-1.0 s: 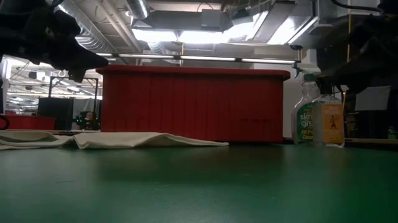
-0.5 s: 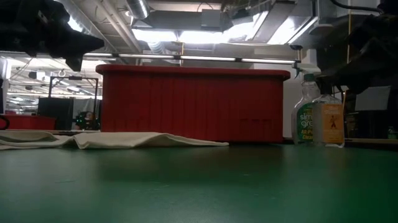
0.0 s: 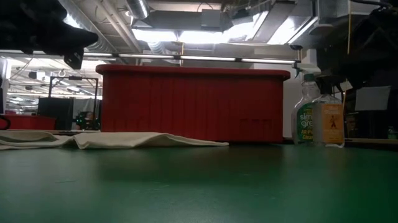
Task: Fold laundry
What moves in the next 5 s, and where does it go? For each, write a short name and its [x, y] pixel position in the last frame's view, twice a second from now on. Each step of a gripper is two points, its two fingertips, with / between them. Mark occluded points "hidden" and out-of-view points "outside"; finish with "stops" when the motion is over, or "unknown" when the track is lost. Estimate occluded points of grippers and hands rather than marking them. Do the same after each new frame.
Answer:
left gripper: [98, 38]/[97, 35] [96, 36]/[95, 33] [94, 62]/[93, 59] stops
right gripper: [321, 71]/[322, 68] [320, 71]/[321, 67] [320, 72]/[321, 68] [320, 72]/[321, 68] [320, 72]/[321, 68] [319, 70]/[320, 67] [318, 70]/[319, 66] [316, 65]/[317, 62] [313, 67]/[314, 64] [312, 73]/[313, 70] [312, 73]/[313, 70]

